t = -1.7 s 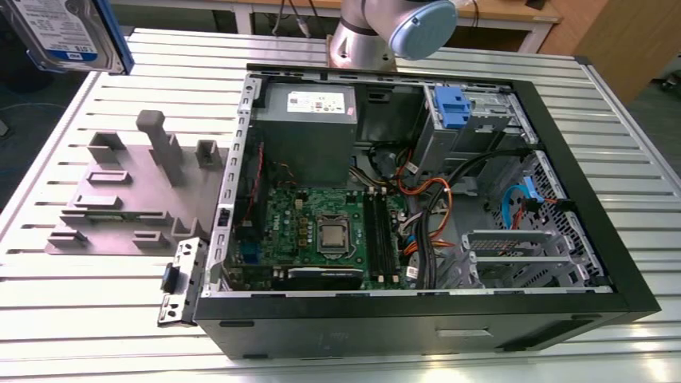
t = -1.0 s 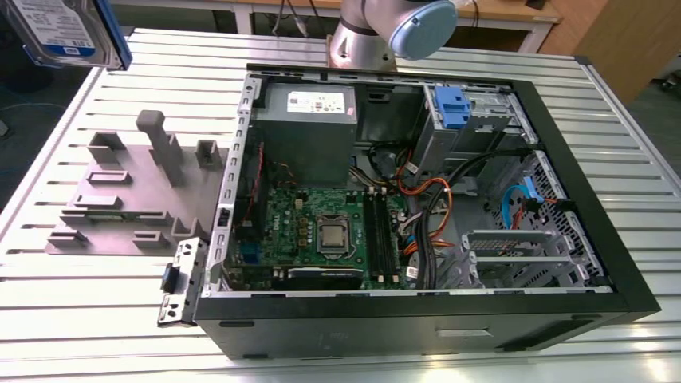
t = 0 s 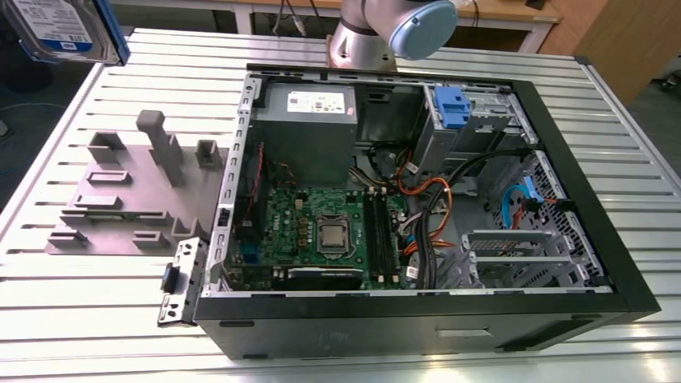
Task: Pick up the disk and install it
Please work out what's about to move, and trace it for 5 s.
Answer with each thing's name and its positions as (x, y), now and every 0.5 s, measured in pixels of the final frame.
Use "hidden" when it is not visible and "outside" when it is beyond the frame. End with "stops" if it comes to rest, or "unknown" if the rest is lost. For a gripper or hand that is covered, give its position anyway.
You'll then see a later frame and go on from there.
hard disk in blue caddy: (63, 28) (62, 26) (61, 25) (61, 25) (60, 24) (60, 22) (59, 21) (58, 20) stops

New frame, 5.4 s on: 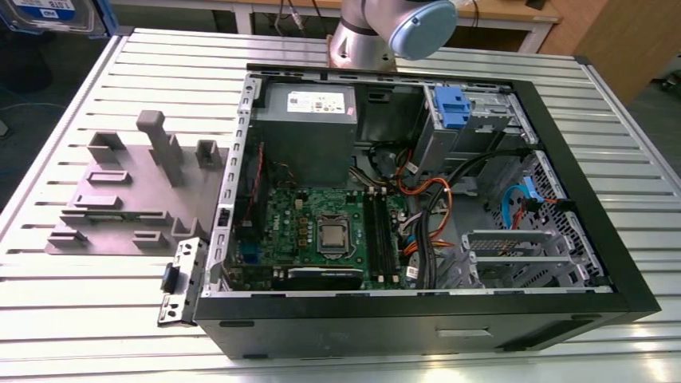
hard disk in blue caddy: (55, 14) (55, 14) (53, 16) (53, 16) (55, 16) (58, 16) (61, 16) (65, 16) (67, 16) stops

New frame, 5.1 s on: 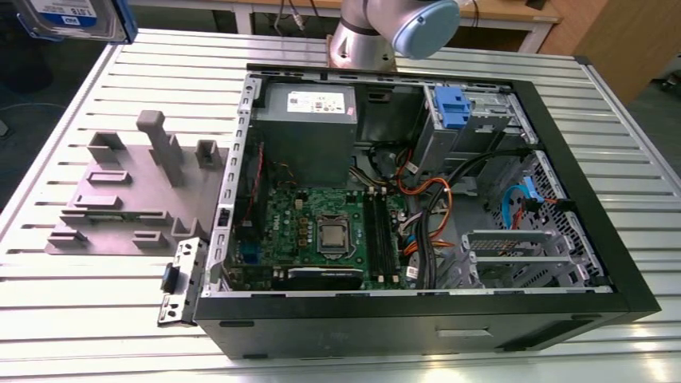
hard disk in blue caddy: (72, 16) (75, 16) (78, 16) (82, 16) (86, 16) (90, 16) (95, 17) (99, 17) (103, 17) (107, 17) (111, 17)

